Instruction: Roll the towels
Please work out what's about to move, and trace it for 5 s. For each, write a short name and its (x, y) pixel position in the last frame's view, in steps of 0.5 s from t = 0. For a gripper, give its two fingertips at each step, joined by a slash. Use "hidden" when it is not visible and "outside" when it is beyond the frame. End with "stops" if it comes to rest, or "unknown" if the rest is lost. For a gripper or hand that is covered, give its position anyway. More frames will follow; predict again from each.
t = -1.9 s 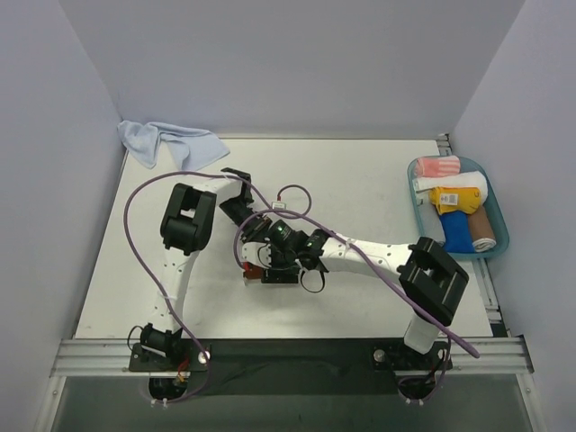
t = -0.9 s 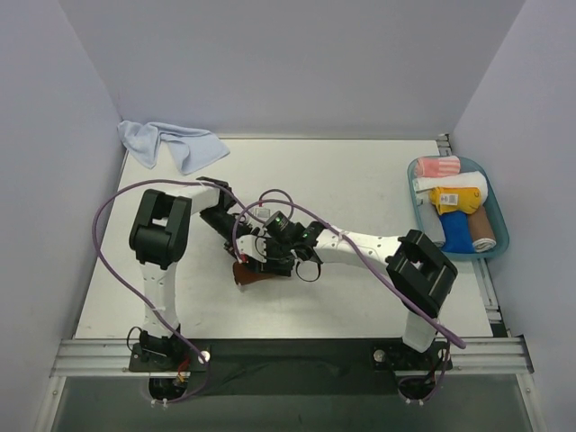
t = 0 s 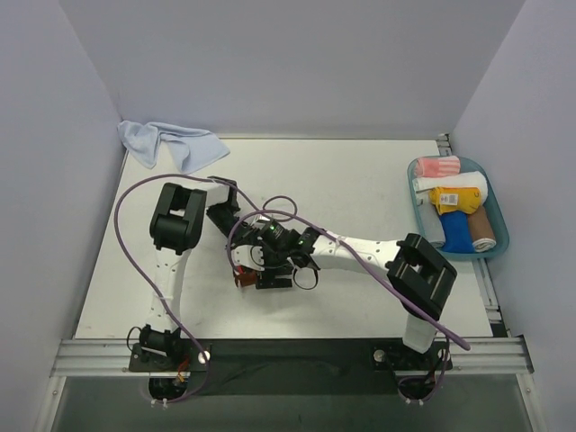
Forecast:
rust-brown rolled towel: (264, 274) (264, 272) (270, 272) (355, 241) (442, 227) (478, 231) (480, 224) stops
robot's left gripper: (250, 272)/(253, 271) (249, 269)/(254, 266) (209, 218)/(218, 224) (197, 193)/(217, 208) (212, 184)/(233, 202) (216, 184)/(237, 201) (211, 185)/(233, 201) (208, 186)/(232, 202) (204, 187)/(229, 200) (172, 155)/(197, 164) (179, 157)/(195, 163)
robot's right gripper: (274, 282)/(271, 254) (271, 271)/(269, 259) (281, 278)/(283, 267) (341, 245)/(349, 239) (449, 239)/(461, 239) (489, 246)/(501, 248) (477, 233)/(489, 234) (467, 237)/(487, 239) (467, 226)/(503, 228) (418, 215)/(452, 203) (402, 218)/(434, 207)

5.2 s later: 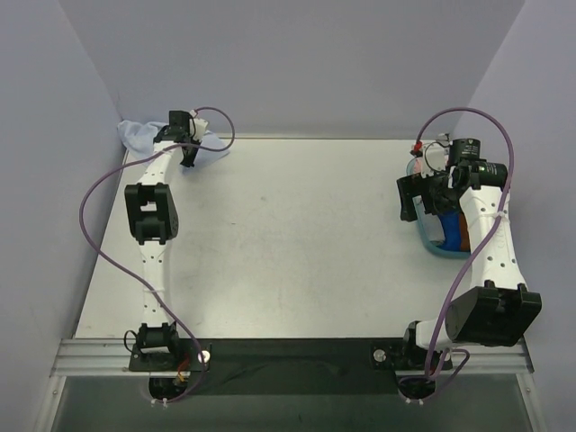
light blue towel: (172, 145) (210, 179) (282, 242) (284, 243) (284, 243) (284, 243) (286, 242) (298, 236) (297, 247) (293, 261) (287, 253)
robot's left gripper: (185, 164)/(186, 165) (244, 206)/(244, 206) (260, 201)/(272, 209) (213, 234)/(222, 243) (210, 248)/(217, 262) (220, 255)/(224, 270) (222, 254)/(222, 254) (206, 217)/(206, 217) (186, 221)/(186, 221) (192, 240)/(192, 240) (206, 231)/(206, 231)
robot's right gripper: (401, 218)/(434, 208) (398, 220)/(430, 211) (388, 232)/(412, 226) (362, 241)/(374, 239) (351, 237)/(365, 232) (355, 238)/(360, 237) (355, 239)/(357, 238) (364, 222)/(366, 221) (387, 218)/(390, 216) (377, 227)/(379, 226) (355, 209)/(357, 208)

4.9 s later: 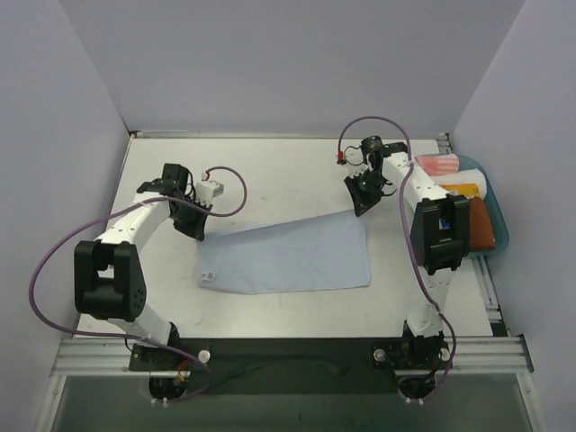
light blue towel: (288, 257) (283, 243) stops
robot's left gripper: (202, 238)/(202, 238) (201, 207)/(210, 211) (202, 260)/(203, 261) (204, 276)/(204, 276) (196, 277)/(196, 277) (196, 238)/(203, 243) (199, 216)/(206, 219) (194, 215)/(202, 218) (194, 213)/(202, 215) (201, 212)/(206, 214) (204, 209)/(204, 209)
robot's right gripper: (358, 215)/(360, 214) (353, 209)/(364, 204) (360, 254)/(364, 252) (360, 271)/(364, 270) (358, 275)/(363, 271) (355, 230)/(367, 224) (353, 207)/(363, 204) (348, 210)/(357, 208) (350, 211)/(352, 211) stops

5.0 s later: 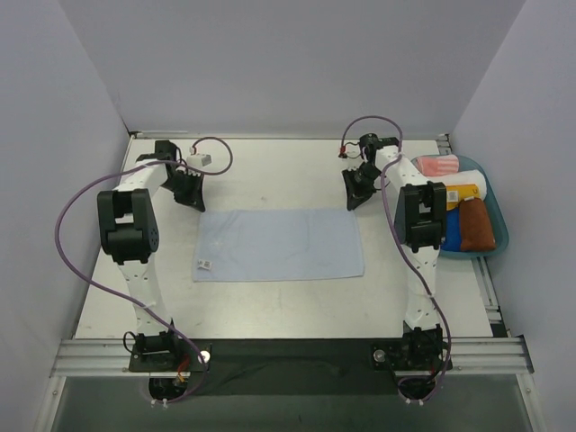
light blue towel: (279, 245) (282, 236) (283, 240) (283, 243) (283, 247) (283, 251) (283, 255) (283, 256) stops
robot's left gripper: (204, 209)/(204, 209) (202, 201)/(202, 201) (199, 227)/(199, 227) (204, 257)/(204, 257) (203, 256)/(203, 256) (198, 244)/(198, 244) (199, 264)/(199, 264) (199, 263)/(199, 263) (199, 269)/(199, 269) (198, 263)/(202, 267) (209, 250)/(209, 250)
robot's right gripper: (349, 209)/(351, 208) (355, 197)/(357, 197) (364, 216)/(367, 215) (362, 243)/(364, 242) (361, 238)/(364, 237) (360, 240)/(362, 239) (361, 257)/(363, 256) (361, 256)/(363, 255) (361, 256)/(366, 254) (362, 245)/(374, 240) (351, 248)/(358, 247)

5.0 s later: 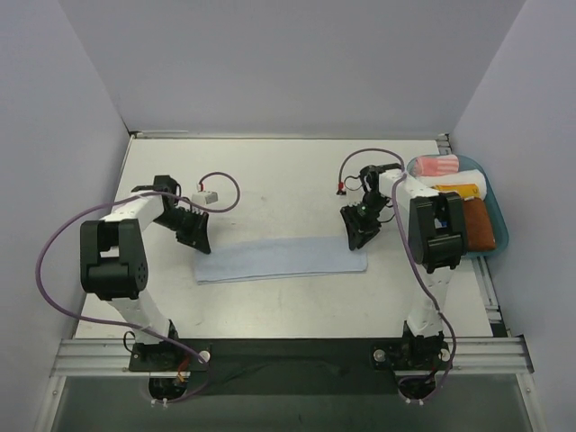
robot's left gripper: (210, 251)/(210, 251) (209, 254)/(209, 254) (212, 244)/(212, 244) (211, 244)/(215, 246) (233, 243)/(233, 243) (257, 244)/(257, 244) (246, 247)/(246, 247) (242, 248)/(242, 248) (233, 235)/(238, 236) (215, 229)/(222, 230) (212, 231)/(219, 233)
robot's right gripper: (351, 249)/(358, 247) (352, 244)/(358, 243) (350, 236)/(358, 234) (358, 245)/(370, 244) (353, 232)/(364, 231) (301, 237)/(306, 238) (327, 231)/(332, 233) (348, 230)/(353, 231) (360, 229)/(371, 228) (348, 251)/(358, 251) (356, 249)/(358, 249)

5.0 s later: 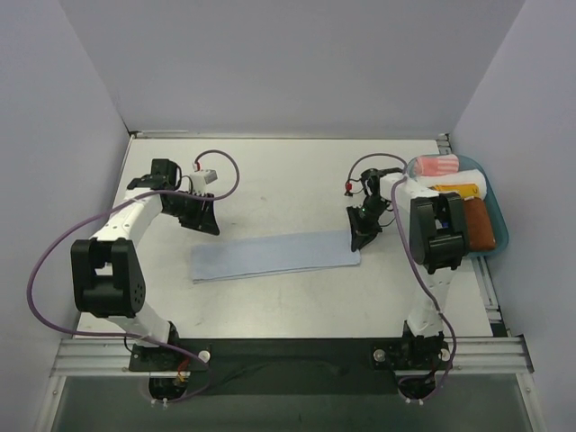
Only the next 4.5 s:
robot's left gripper: (212, 230)/(219, 232) (221, 254)/(221, 254) (223, 261)/(223, 261) (223, 260)/(223, 260) (223, 260)/(223, 260) (224, 260)/(224, 260) (224, 251)/(224, 251) (231, 258)/(231, 258) (237, 230)/(237, 230) (243, 217)/(244, 217)
robot's right gripper: (354, 250)/(356, 250) (362, 232)/(364, 232) (320, 233)/(322, 232) (296, 242)/(298, 241) (284, 245)/(286, 245) (280, 250)/(282, 250) (280, 244)/(289, 240) (311, 235)/(313, 235) (309, 284)/(313, 283) (319, 254)/(324, 254)

